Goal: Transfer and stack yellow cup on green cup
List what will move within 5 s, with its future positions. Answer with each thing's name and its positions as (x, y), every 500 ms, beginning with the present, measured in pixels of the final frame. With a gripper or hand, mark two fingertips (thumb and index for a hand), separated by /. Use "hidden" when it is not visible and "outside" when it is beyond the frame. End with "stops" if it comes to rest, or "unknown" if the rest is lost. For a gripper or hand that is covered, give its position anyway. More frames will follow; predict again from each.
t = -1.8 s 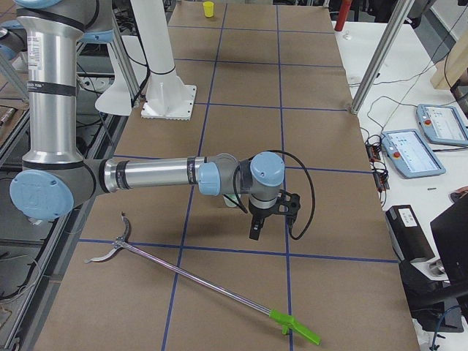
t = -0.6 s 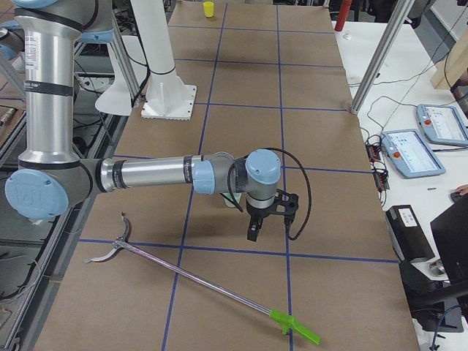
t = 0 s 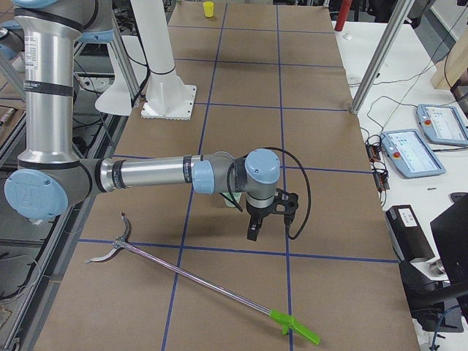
robot's left gripper: outside outside outside outside outside outside/(254, 2) (240, 4)/(249, 8) (231, 8)/(242, 12) (220, 1)/(232, 3) (214, 3)/(225, 4) (209, 8)/(221, 8)
robot's right gripper: (261, 212)/(254, 236) (261, 212)/(254, 236) (261, 211)/(254, 235) (261, 211)/(255, 235) (262, 209)/(256, 233) (263, 208)/(257, 232) (264, 203)/(260, 227) (266, 201)/(263, 225) (266, 197)/(264, 221) (265, 193)/(265, 217) (262, 195)/(261, 219)

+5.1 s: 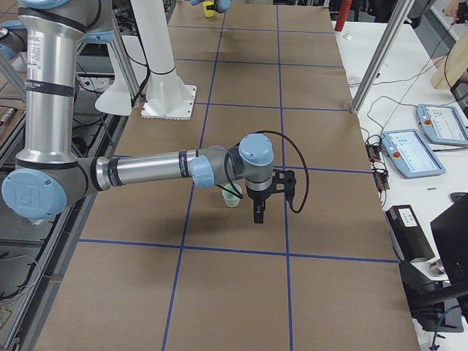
yellow cup: (208, 10) (208, 10) hidden hidden hidden hidden hidden hidden hidden (242, 1) (259, 9)
hand on the right: outside outside outside outside outside outside outside (79, 130)/(75, 138) (87, 118)/(87, 124) (95, 104)/(100, 110) (102, 102)/(108, 107)
robot's left gripper: (209, 8)/(220, 8) (207, 10)/(218, 8) (206, 14)/(217, 12) (204, 14)/(215, 12) (201, 14)/(211, 12) (199, 12)/(209, 10) (199, 9)/(208, 7) outside outside outside (258, 2)/(265, 6)

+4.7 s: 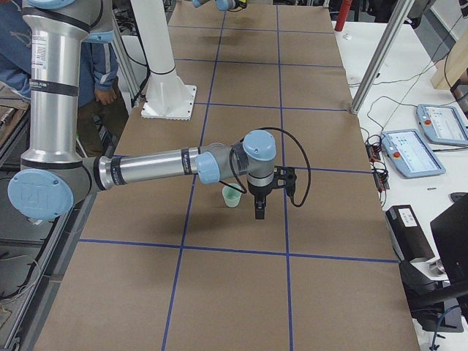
yellow cup: (242, 1) (268, 13) (294, 25) (303, 37) hidden hidden hidden hidden hidden hidden hidden
reacher tool with green handle: hidden hidden (101, 165) (102, 161) (104, 160) (106, 159) (97, 171) (101, 153) (103, 134) (98, 128) (94, 123)
hand on the left: outside outside (112, 120)/(107, 124) (111, 115)/(107, 119) (114, 114)/(110, 120) (116, 114)/(112, 120) (113, 116)/(109, 123) (113, 103)/(109, 109) (113, 90)/(109, 95) (111, 87)/(107, 93) (109, 85)/(105, 91)
hand on the right: (98, 99)/(105, 105) (104, 103)/(109, 108) (110, 107)/(114, 112) (114, 108)/(116, 114) (116, 111)/(116, 119) (118, 113)/(116, 123) (112, 117)/(112, 127) (114, 103)/(114, 111) (117, 89)/(116, 96) (115, 83)/(114, 91) (113, 78)/(112, 87)
robot's left gripper: (239, 0)/(246, 4) (267, 4)/(273, 9) (296, 23)/(300, 28) (303, 54)/(302, 59) (290, 70)/(284, 75) (280, 75)/(271, 80) (266, 80)/(255, 84) (258, 81)/(246, 85) (257, 83)/(245, 87) stops
robot's right gripper: (261, 193)/(260, 216) (264, 188)/(265, 211) (272, 173)/(276, 194) (278, 158)/(284, 177) (277, 131)/(287, 148) (267, 89)/(274, 105) (260, 75)/(265, 92) (257, 72)/(261, 90) (249, 73)/(252, 90) (247, 76)/(249, 90) (248, 81)/(248, 85)

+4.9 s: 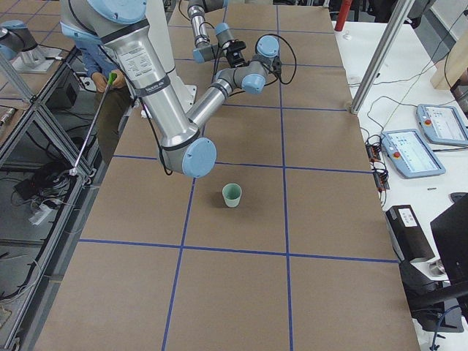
yellow cup: hidden hidden hidden hidden hidden hidden (243, 174) (239, 179) (234, 183) (233, 187) (233, 189)
reacher tool with green handle: (93, 123) (102, 124) (110, 126) hidden hidden hidden (108, 132) stops
hand on the left: (109, 85)/(105, 91) (112, 83)/(108, 90) (115, 81)/(111, 88) outside outside outside (113, 83)/(109, 89) (115, 83)/(111, 91) (117, 83)/(113, 92) (118, 85)/(114, 93) (118, 87)/(115, 94)
hand on the right: (113, 78)/(112, 86) (115, 80)/(114, 88) (116, 83)/(116, 91) outside outside outside (113, 89)/(112, 97) (115, 89)/(114, 98) (116, 89)/(117, 99) (118, 89)/(118, 99) (120, 90)/(119, 99)
robot's left gripper: (254, 84)/(242, 89) (253, 84)/(241, 89) (250, 81)/(234, 87) (249, 79)/(233, 85) (255, 74)/(240, 81) (277, 71)/(267, 79) (283, 70)/(276, 78) stops
robot's right gripper: (248, 81)/(248, 86) (248, 82)/(248, 85) (253, 86)/(253, 88) (264, 96)/(264, 97) (252, 133)/(252, 134) (235, 160)/(235, 161) (240, 181)/(239, 183) (239, 188)/(239, 189) (235, 189)/(234, 191) (234, 193)/(233, 194) (234, 195)/(233, 196)

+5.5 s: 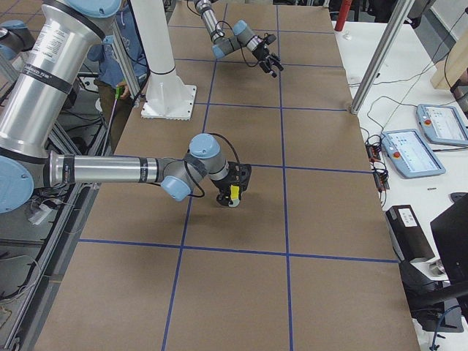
reacher tool with green handle: (108, 135) (109, 131) (110, 128) (114, 126) (120, 126) (126, 126) (129, 128) (129, 130) (127, 131) (125, 132) (123, 134)
hand on the left: (119, 89)/(116, 95) (119, 82)/(115, 95) (119, 78)/(114, 90) (120, 77)/(115, 86) (121, 79)/(116, 88) (122, 81)/(118, 90) (120, 85)/(116, 94) (118, 88)/(114, 96) stops
robot's left gripper: (282, 71)/(276, 77) (293, 58)/(289, 65) (298, 30)/(295, 39) (283, 4)/(281, 10) outside outside outside stops
robot's right gripper: (236, 187)/(231, 202) (245, 183)/(240, 204) (259, 194)/(257, 215) (273, 193)/(274, 216) (275, 200)/(276, 224) (276, 203)/(277, 227) (274, 204)/(275, 228) (269, 208)/(270, 231) (263, 210)/(262, 234) (253, 214)/(251, 238) (251, 212)/(249, 236)

